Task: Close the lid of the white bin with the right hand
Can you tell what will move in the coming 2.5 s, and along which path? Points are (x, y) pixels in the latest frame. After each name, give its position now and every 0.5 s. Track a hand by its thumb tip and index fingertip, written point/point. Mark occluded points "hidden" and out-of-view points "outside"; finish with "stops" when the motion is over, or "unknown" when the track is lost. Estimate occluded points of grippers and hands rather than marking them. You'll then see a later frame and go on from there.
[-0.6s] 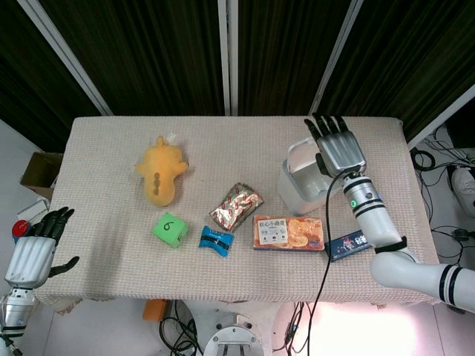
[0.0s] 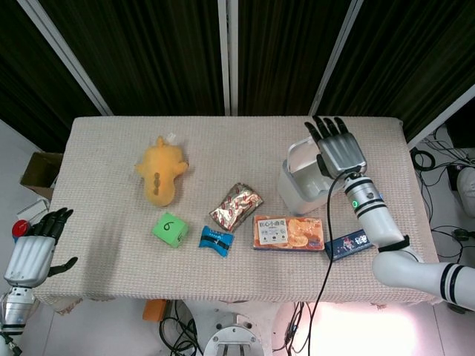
white bin lid: (307, 152) (309, 156) (312, 167) (313, 173) stops
right robot hand: (318, 155)/(306, 123) (318, 159)/(304, 130) (327, 173)/(309, 146) (336, 191)/(316, 166) (342, 193)/(323, 166) (351, 191)/(332, 162)

